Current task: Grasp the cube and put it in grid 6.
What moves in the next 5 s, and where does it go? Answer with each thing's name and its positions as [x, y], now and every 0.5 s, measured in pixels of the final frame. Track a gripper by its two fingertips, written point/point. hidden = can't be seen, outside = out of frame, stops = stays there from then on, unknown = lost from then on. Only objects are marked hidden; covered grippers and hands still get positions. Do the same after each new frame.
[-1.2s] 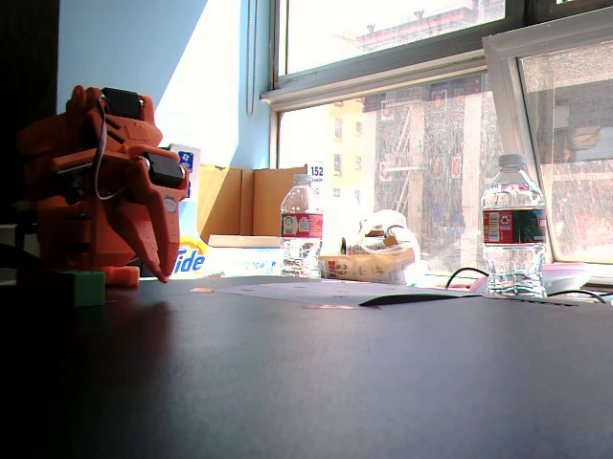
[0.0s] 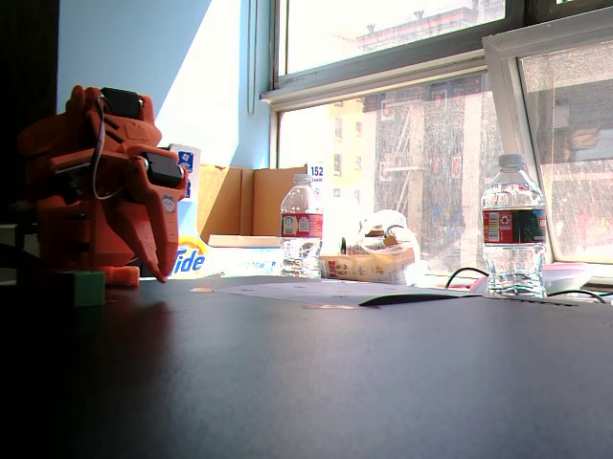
green cube: [82, 289] [82, 289] [82, 289] [82, 289] [82, 289] [82, 289] [82, 289] [80, 289] [71, 289] [141, 249] [212, 209]
orange robot gripper: [163, 281]/[166, 276] [159, 275]/[164, 269] [150, 261]/[163, 251] [116, 261]/[133, 245] [98, 270]/[111, 259] [91, 278]/[104, 272] [86, 283]/[99, 280] [71, 281]/[79, 282] [67, 277]/[73, 280] [133, 236]/[148, 240] [198, 195]/[224, 199]

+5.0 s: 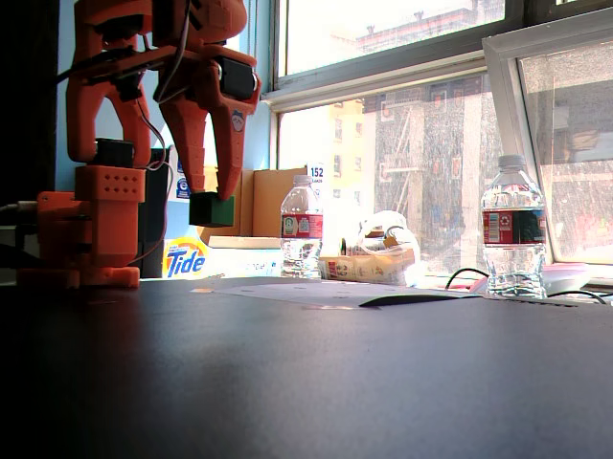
green cube: [212, 209] [260, 254] [291, 282] stops
orange robot gripper: [198, 195]/[224, 199] [247, 239]/[275, 246] [273, 267]/[312, 277] [266, 241]/[327, 249] [228, 162]/[268, 158] [173, 168]/[179, 161] [158, 244]/[162, 238] [162, 269]/[166, 263] [160, 260]/[163, 255] [156, 259]/[159, 254] [153, 265]/[157, 261]

